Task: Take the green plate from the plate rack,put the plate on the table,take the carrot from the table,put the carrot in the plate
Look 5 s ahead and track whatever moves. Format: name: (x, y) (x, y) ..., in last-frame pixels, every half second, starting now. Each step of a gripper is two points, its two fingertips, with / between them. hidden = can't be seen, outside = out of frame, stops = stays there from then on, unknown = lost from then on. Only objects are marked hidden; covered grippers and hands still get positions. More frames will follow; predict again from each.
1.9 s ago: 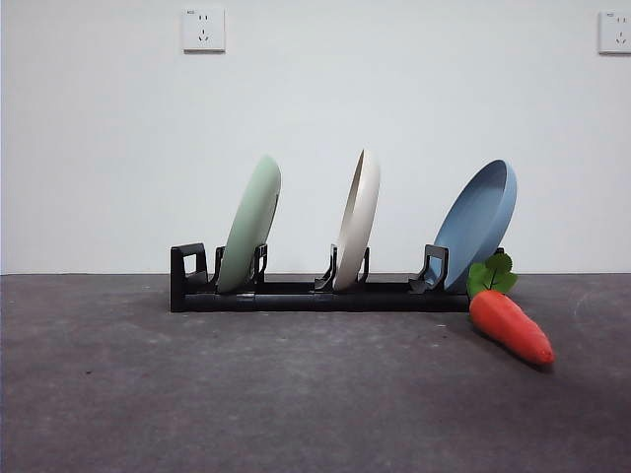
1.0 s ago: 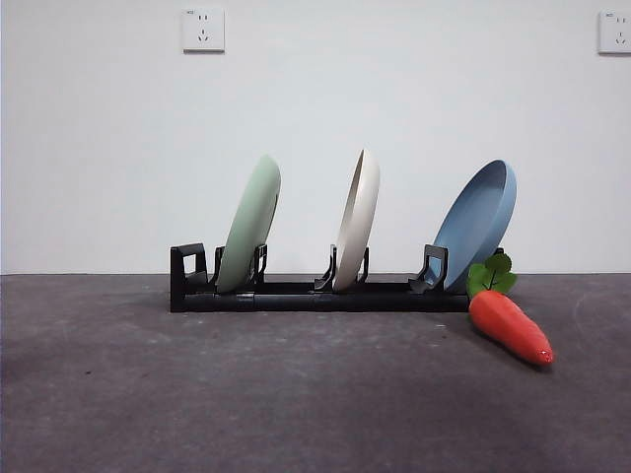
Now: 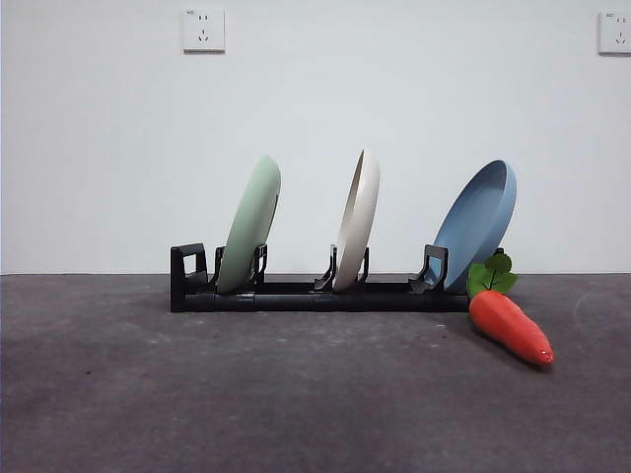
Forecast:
green plate: (249, 224) (249, 224) (249, 224) (249, 224) (249, 224) (253, 180) (225, 54) (258, 101) (280, 282) (282, 358) (282, 358)
left gripper: outside outside outside (228, 142)/(287, 125) (251, 180)/(282, 174) (259, 146)/(275, 147) outside (294, 120)/(295, 138) (280, 270)/(280, 292) (289, 340)/(286, 374) (380, 163)/(379, 188)

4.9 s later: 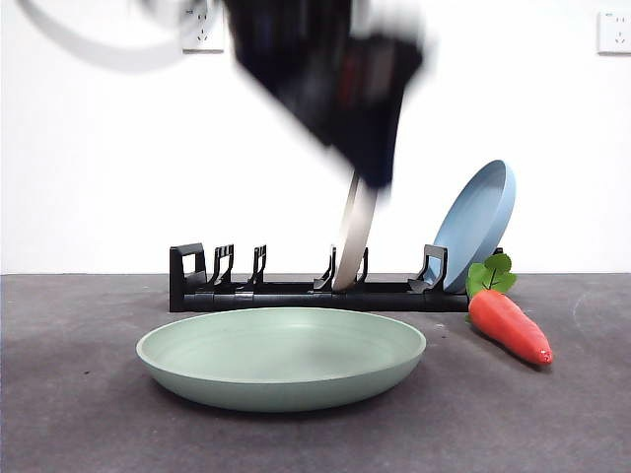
orange carrot with green leaves: (507, 313) (507, 313) (507, 313) (521, 306) (426, 154) (268, 288) (272, 315) (274, 335) stops
right gripper: outside (497, 196)/(589, 223) (457, 310)/(544, 315) (485, 331)/(530, 321) (388, 190)/(421, 198) (230, 327)/(287, 320) (234, 230)/(317, 245) (238, 154)/(341, 187) outside outside outside

